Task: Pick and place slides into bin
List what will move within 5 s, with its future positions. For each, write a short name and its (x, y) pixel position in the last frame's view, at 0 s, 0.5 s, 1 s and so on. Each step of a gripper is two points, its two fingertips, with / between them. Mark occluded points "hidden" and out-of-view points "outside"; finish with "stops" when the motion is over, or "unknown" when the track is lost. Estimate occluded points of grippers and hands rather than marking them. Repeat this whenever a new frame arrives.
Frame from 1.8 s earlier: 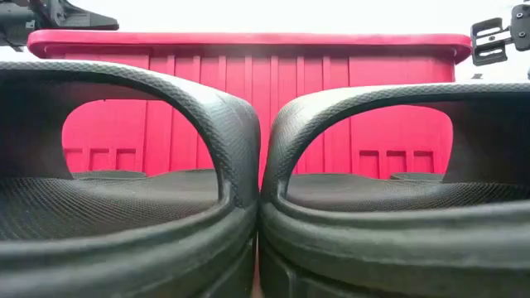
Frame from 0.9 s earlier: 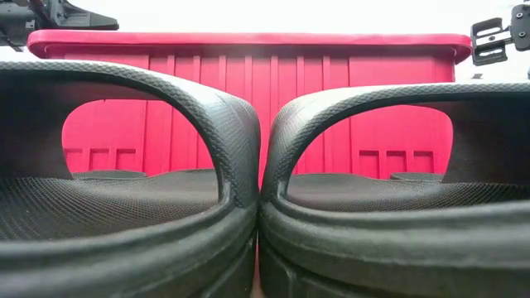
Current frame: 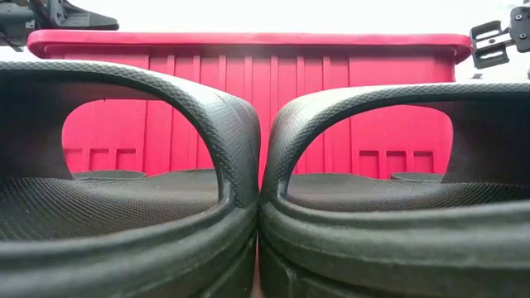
left gripper: (118, 26)/(116, 21) (118, 26)/(116, 21) (116, 24)/(114, 17) (115, 24)/(113, 18) (114, 25)/(112, 19) (117, 23)/(116, 17) (99, 26)/(88, 20) (94, 24)/(81, 18) stops
right gripper: (471, 32)/(476, 65) (466, 34)/(471, 65) (459, 37)/(460, 68) (455, 34)/(457, 63) (459, 25)/(466, 53) (464, 20)/(474, 49) (479, 36)/(506, 56) (491, 62)/(519, 73) (500, 90)/(525, 92) outside outside

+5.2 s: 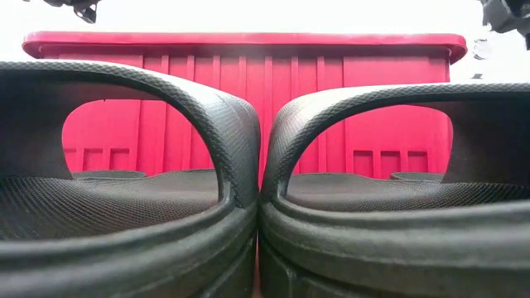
right gripper: outside outside outside (501, 116)/(527, 116) (501, 134)/(527, 134) (503, 151)/(528, 151) (508, 162)/(528, 162) (509, 166)/(528, 166) outside outside outside

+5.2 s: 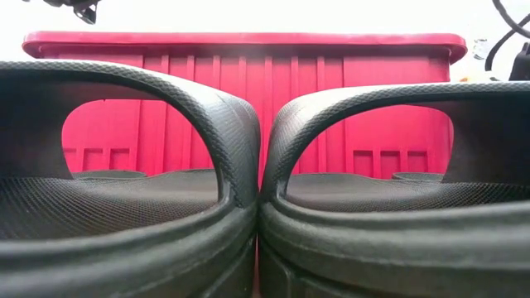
left gripper: (94, 24)/(81, 18) (94, 24)/(81, 18) (94, 24)/(81, 18) (94, 24)/(81, 18) (94, 23)/(81, 17) (94, 23)/(81, 17) (94, 23)/(81, 17) (94, 22)/(82, 17) (94, 22)/(82, 17) (95, 23)/(83, 18) (101, 15)/(91, 10)

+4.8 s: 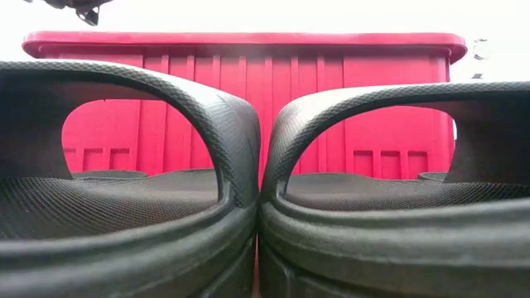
left gripper: (96, 25)/(84, 19) (106, 6)/(99, 2) outside outside outside outside outside outside outside outside outside
right gripper: outside outside outside (317, 56)/(340, 60) (319, 67)/(342, 71) (321, 78)/(344, 82) (323, 87)/(346, 91) (323, 87)/(346, 91) (322, 87)/(347, 91) (315, 87)/(352, 91) (315, 85)/(352, 89)

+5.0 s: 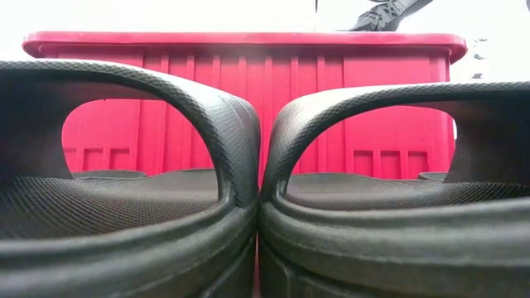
right gripper: (315, 85)/(352, 89) (308, 51)/(348, 58) (349, 27)/(367, 26) outside outside outside outside outside outside outside outside

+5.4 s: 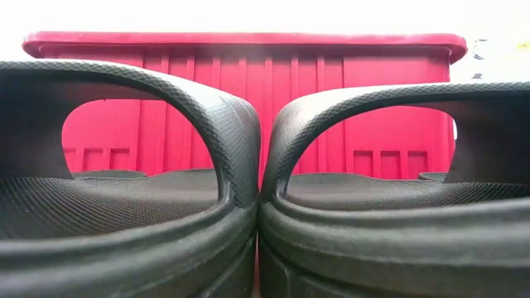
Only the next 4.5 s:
right gripper: outside outside outside outside outside outside (332, 53)/(354, 56) (332, 71)/(353, 74) (335, 84)/(356, 88) (338, 93)/(359, 96)

